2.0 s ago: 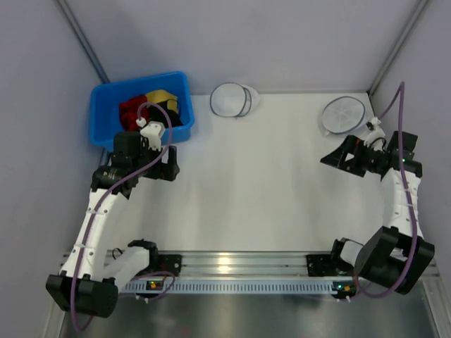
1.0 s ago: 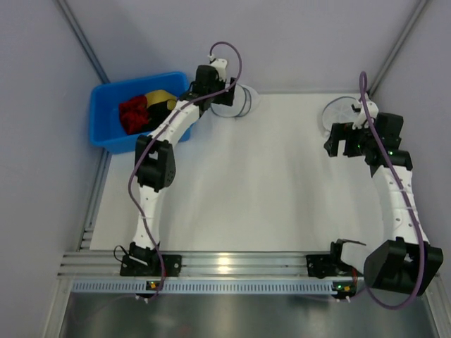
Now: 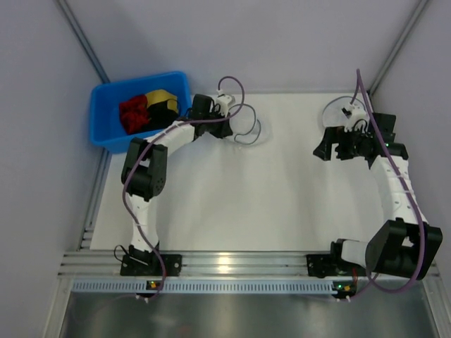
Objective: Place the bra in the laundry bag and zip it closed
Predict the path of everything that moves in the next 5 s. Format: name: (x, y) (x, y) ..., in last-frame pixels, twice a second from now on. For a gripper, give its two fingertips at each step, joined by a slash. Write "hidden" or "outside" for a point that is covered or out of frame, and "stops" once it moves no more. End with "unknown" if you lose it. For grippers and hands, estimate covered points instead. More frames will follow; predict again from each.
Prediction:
white mesh laundry bag: (248, 125) (255, 155) (264, 170) (267, 169) (269, 168) (267, 167) (262, 163) (259, 153) stops
red bra: (134, 114) (134, 114) (134, 114) (134, 114) (134, 114) (134, 114) (134, 114) (134, 114) (134, 114) (134, 114) (138, 94)
robot's left gripper: (232, 133)/(232, 133) (245, 168)/(245, 168) (249, 168)/(250, 170) (229, 137)/(244, 146) (236, 154)/(247, 151) (234, 151)/(235, 151) (202, 123)/(221, 123) (127, 98)/(148, 93) (115, 107)/(133, 102) (131, 105)/(131, 105) (130, 82)/(130, 82)
robot's right gripper: (314, 152)/(335, 149) (287, 152)/(300, 150) (274, 156)/(275, 156) (263, 160)/(263, 159) (250, 165)/(250, 164) (262, 163)/(271, 154) (270, 173)/(278, 168) (268, 157)/(278, 151) (260, 144)/(277, 132) (258, 152)/(275, 142) (264, 145)/(282, 132)

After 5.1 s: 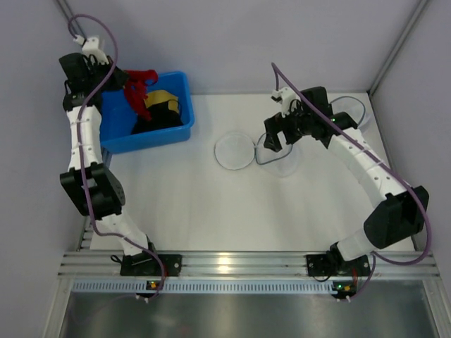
red bra: (139, 91) (157, 109) (197, 170) (216, 176) (220, 179) (226, 186) (257, 198) (261, 197) (260, 198) (257, 201) (257, 202)
robot's left gripper: (128, 76)/(128, 76) (147, 87)/(147, 87) (190, 148)/(190, 148) (213, 158)/(213, 158) (219, 160)/(219, 160) (219, 169)/(220, 168) (200, 163)/(211, 164) (224, 170)/(233, 184) (254, 179)/(255, 191) (232, 194)/(232, 194) (220, 196)/(225, 206)
robot's right gripper: (265, 145)/(283, 132) (275, 148)/(293, 132) (273, 173)/(284, 155) (250, 167)/(255, 144) (233, 176)/(237, 151) (233, 186)/(233, 185) (273, 187)/(273, 187) (278, 196)/(278, 196) stops

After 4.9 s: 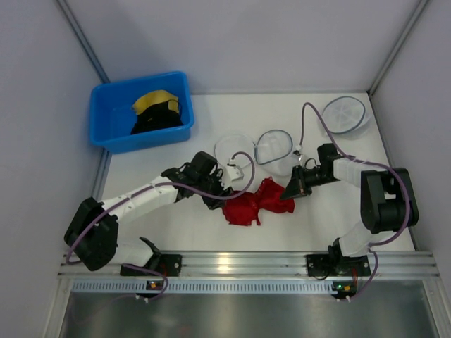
red bra: (256, 202) (257, 201) (258, 201) (255, 202) (255, 203) (254, 205) (254, 207) (254, 207) (252, 205) (239, 189) (231, 178)
robot's left gripper: (220, 196)/(225, 205) (213, 201)/(220, 203) (225, 198)/(229, 197) (216, 186)/(216, 186) (236, 188)/(236, 188) (265, 199)/(265, 199) (260, 189)/(265, 189) (239, 185)/(257, 195) (224, 182)/(242, 194) (218, 179)/(233, 200) (233, 181)/(240, 208)
robot's right gripper: (281, 198)/(281, 198) (283, 200)/(284, 200) (285, 203)/(286, 203) (283, 201)/(283, 201) (267, 200)/(267, 200) (264, 201)/(267, 201) (271, 197)/(282, 196) (273, 191)/(287, 192) (255, 203)/(266, 202) (245, 190)/(246, 190) (238, 177)/(239, 177)

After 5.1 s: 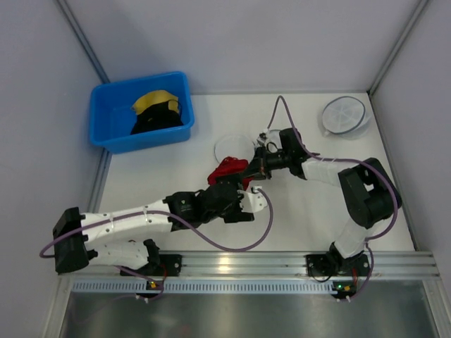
white mesh laundry bag: (259, 153) (259, 153) (259, 153) (258, 154) (251, 163) (232, 192) (232, 192) (232, 192) (231, 191) (228, 190) (221, 189)
red bra: (230, 175) (229, 174) (229, 175) hidden (187, 155) (192, 164) (202, 167) (206, 171) (215, 180) (227, 188) (224, 182)
robot's left gripper: (234, 180)/(241, 206) (234, 177)/(237, 192) (228, 181)/(229, 182) (206, 152)/(207, 153) (193, 152)/(193, 152) (198, 159)/(199, 159) (208, 162)/(208, 161) (210, 166)/(210, 165) (220, 172)/(221, 172) (236, 187)/(236, 187) (221, 172)/(222, 171)
robot's right gripper: (238, 178)/(239, 178) (238, 176)/(238, 176) (237, 149)/(245, 153) (259, 149)/(264, 148) (242, 176)/(246, 173) (231, 178)/(239, 170) (264, 188)/(274, 185) (257, 188)/(262, 188) (256, 183)/(256, 183) (247, 184)/(247, 184) (238, 189)/(238, 189)

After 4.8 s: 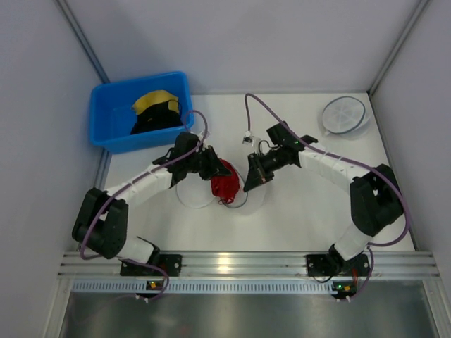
white mesh laundry bag: (223, 189) (218, 189) (222, 189) (223, 189) (223, 188) (224, 185) (226, 184) (227, 185) (230, 184) (240, 178) (257, 187)
red bra: (225, 181) (223, 183) (234, 184) (238, 183) (237, 185) (237, 180) (243, 183) (244, 184) (246, 185) (248, 183) (262, 185)
robot's left gripper: (230, 174)/(230, 173) (229, 178)/(230, 178) (233, 185)/(249, 185) (234, 170)/(234, 170) (247, 188)/(247, 188) (240, 186)/(248, 184) (183, 152)/(197, 152) (181, 173)/(190, 173) (189, 170)/(189, 170) (213, 145)/(213, 145) (237, 189)/(237, 189)
robot's right gripper: (244, 190)/(244, 190) (232, 188)/(232, 188) (255, 187)/(255, 188) (256, 188)/(256, 188) (250, 188)/(251, 188) (250, 184)/(250, 184) (259, 188)/(259, 188) (260, 189)/(260, 189) (262, 194)/(262, 194) (257, 190)/(258, 191) (278, 171)/(282, 174)

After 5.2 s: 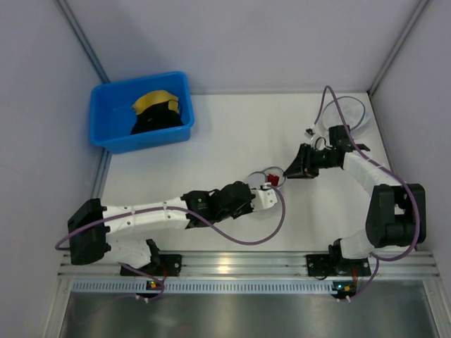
white mesh laundry bag: (265, 192) (273, 198) (280, 207) (286, 210) (285, 212) (285, 211) (284, 210) (283, 209) (281, 208) (277, 206) (270, 205)
red bra: (269, 186) (271, 197) (285, 209) (288, 212) hidden hidden (288, 208) hidden hidden hidden hidden
robot's left gripper: (247, 198)/(247, 198) (267, 186)/(267, 186) (271, 200)/(271, 200) (286, 208)/(289, 219) (302, 237)/(302, 250) (263, 212)/(266, 222) (228, 179)/(234, 188) (243, 203)/(252, 207) (248, 202)/(257, 202) (251, 204)/(259, 205) (238, 168)/(246, 169)
robot's right gripper: (284, 175)/(287, 176) (277, 188)/(279, 189) (292, 171)/(297, 171) (310, 171)/(315, 171) (311, 166)/(317, 166) (306, 159)/(311, 159) (282, 182)/(284, 182) (267, 197)/(268, 197) (262, 187)/(262, 187) (286, 166)/(288, 166) (291, 183)/(293, 183)

